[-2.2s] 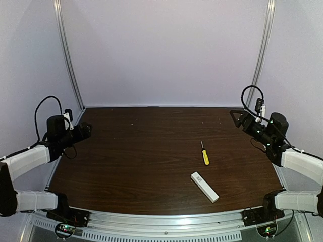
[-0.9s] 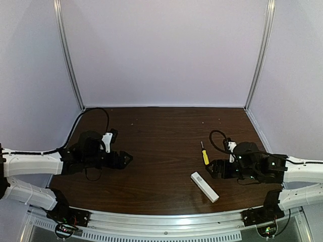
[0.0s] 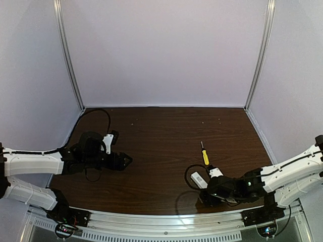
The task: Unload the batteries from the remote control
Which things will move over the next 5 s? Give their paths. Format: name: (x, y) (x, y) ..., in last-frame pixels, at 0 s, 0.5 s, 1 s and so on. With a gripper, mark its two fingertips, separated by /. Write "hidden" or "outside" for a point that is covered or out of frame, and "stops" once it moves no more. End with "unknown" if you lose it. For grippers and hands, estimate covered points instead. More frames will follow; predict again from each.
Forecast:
white remote control: (205, 187) (205, 187) (203, 187) (196, 185) (182, 183) (179, 181) (177, 179) (173, 183) (172, 187) stops
white battery cover: (205, 186) (205, 186) (203, 186) (196, 184) (183, 182) (181, 180) (179, 178) (174, 182) (172, 186) stops
left gripper: (133, 160)/(131, 158) (133, 160)/(131, 158) (134, 161)/(132, 159) (136, 162)/(133, 158) (142, 163)/(135, 157) (148, 167)/(142, 158) (151, 169)/(145, 158) (153, 177)/(150, 164) (153, 185)/(155, 172) (155, 188)/(156, 177) (158, 188)/(158, 180)
right gripper: (199, 199)/(212, 191) (204, 199)/(214, 192) (204, 198)/(212, 193) (197, 196)/(205, 191) (185, 191)/(193, 186) (183, 191)/(191, 183) (181, 188)/(189, 180) (178, 190)/(185, 182) (177, 194)/(183, 186) (176, 195)/(182, 187) (175, 196)/(181, 186)

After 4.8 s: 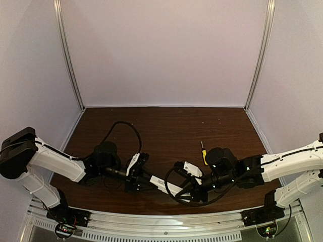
white remote control: (171, 189) (171, 187) (170, 180) (168, 178) (167, 178) (166, 178) (165, 179) (164, 179) (165, 179) (165, 178) (167, 177)
white battery cover: (171, 188) (171, 186) (170, 178) (168, 177) (167, 176) (167, 176) (165, 177) (164, 177) (165, 177) (165, 176) (167, 175)
left gripper: (157, 188)/(157, 179) (158, 187)/(157, 179) (157, 180)/(155, 173) (155, 180)/(153, 172) (153, 179)/(151, 172) (153, 180)/(151, 172) (151, 182)/(150, 175) (150, 185)/(148, 177) (151, 184)/(149, 176) stops
right gripper: (175, 196)/(182, 187) (175, 193)/(180, 184) (180, 178)/(185, 179) (189, 170)/(193, 173) (182, 174)/(187, 178) (175, 178)/(179, 181) (175, 176)/(178, 180) (176, 173)/(179, 178) (175, 176)/(178, 179) stops

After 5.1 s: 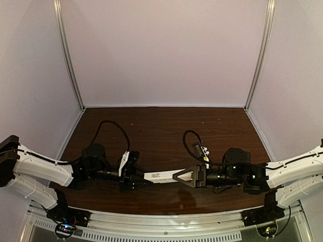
white remote control: (167, 177) (167, 176) (167, 176) (168, 170) (169, 168) (170, 169) (172, 177) (173, 180) stops
white battery cover: (168, 175) (167, 174) (167, 173) (168, 168) (169, 166) (170, 167) (173, 175) (174, 178) stops
left gripper: (153, 183)/(151, 174) (153, 182)/(151, 173) (153, 181)/(151, 173) (156, 176)/(153, 168) (159, 174)/(155, 166) (160, 175)/(157, 167) (162, 181)/(159, 173) (162, 184)/(160, 176) stops
right gripper: (173, 176)/(176, 178) (187, 176)/(190, 178) (201, 169)/(203, 172) (198, 170)/(201, 172) (197, 167)/(200, 169) (195, 165)/(198, 168) (194, 170)/(196, 173) (191, 175)/(193, 178) (190, 174)/(193, 178) (189, 177)/(192, 180) (189, 178)/(191, 180)

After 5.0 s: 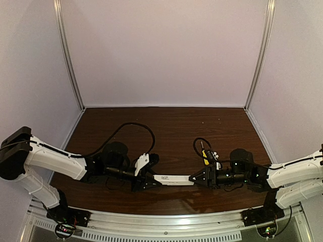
white remote control: (174, 180) (174, 181) (174, 181) (174, 181) (174, 181) (174, 181) (174, 181) (173, 180) (172, 180) (171, 178) (168, 175)
white battery cover: (175, 179) (175, 179) (175, 179) (175, 179) (175, 179) (175, 178) (175, 177) (174, 176) (172, 176) (171, 173) (170, 168)
left gripper: (162, 184)/(160, 176) (162, 185)/(160, 177) (162, 185)/(160, 177) (163, 185)/(160, 177) (163, 185)/(160, 177) (163, 185)/(160, 177) (163, 184)/(160, 177) (162, 184)/(160, 176) (162, 183)/(159, 176) (161, 182)/(158, 174) (158, 180)/(154, 172)
right gripper: (189, 178)/(191, 180) (189, 179)/(192, 181) (190, 179)/(192, 181) (190, 179)/(192, 181) (191, 179)/(192, 181) (191, 179)/(193, 180) (192, 179)/(193, 180) (192, 177)/(194, 178) (191, 176)/(193, 177) (190, 173)/(192, 174) (189, 169)/(190, 170)

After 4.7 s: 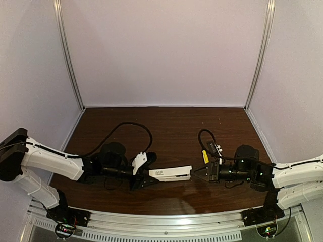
white remote control: (170, 176) (166, 173) (162, 171) (160, 171) (159, 171) (157, 168) (154, 164) (154, 164) (153, 164) (153, 166) (154, 167)
white battery cover: (171, 171) (169, 165) (163, 160) (153, 154) (153, 142) (170, 138) (182, 139) (177, 143) (174, 145) stops
left gripper: (159, 181)/(156, 173) (156, 179)/(153, 172) (153, 178)/(149, 170) (150, 178)/(147, 171) (149, 178)/(146, 171) (147, 175)/(143, 168) (145, 173)/(141, 165) (144, 172)/(140, 165) (144, 173)/(140, 165) stops
right gripper: (190, 172)/(191, 173) (188, 166)/(189, 167) (182, 160)/(183, 161) (172, 155)/(174, 156) (171, 145)/(173, 146) (181, 143)/(183, 143) (185, 147)/(188, 145) (180, 154)/(183, 152) (178, 157)/(184, 154) (181, 150)/(186, 150) (178, 158)/(183, 157)

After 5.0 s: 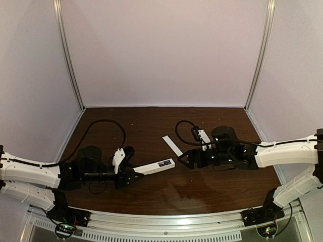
white remote control: (154, 167) (161, 176) (168, 181) (172, 182) stops
left gripper: (144, 175)/(140, 167) (152, 182)/(149, 174) (159, 186)/(157, 178) (163, 187)/(161, 179) (163, 188)/(160, 178) (161, 188)/(156, 170) (149, 169)/(140, 151) (141, 166)/(131, 151) (139, 170)/(128, 155) (138, 171)/(128, 157) (136, 170)/(126, 157)
right gripper: (178, 158)/(183, 157) (188, 156)/(192, 155) (198, 158)/(203, 157) (202, 160)/(207, 158) (202, 161)/(208, 159) (202, 164)/(209, 161) (201, 162)/(210, 160) (202, 159)/(211, 158) (202, 161)/(210, 159) (202, 161)/(208, 159) (202, 162)/(207, 160)

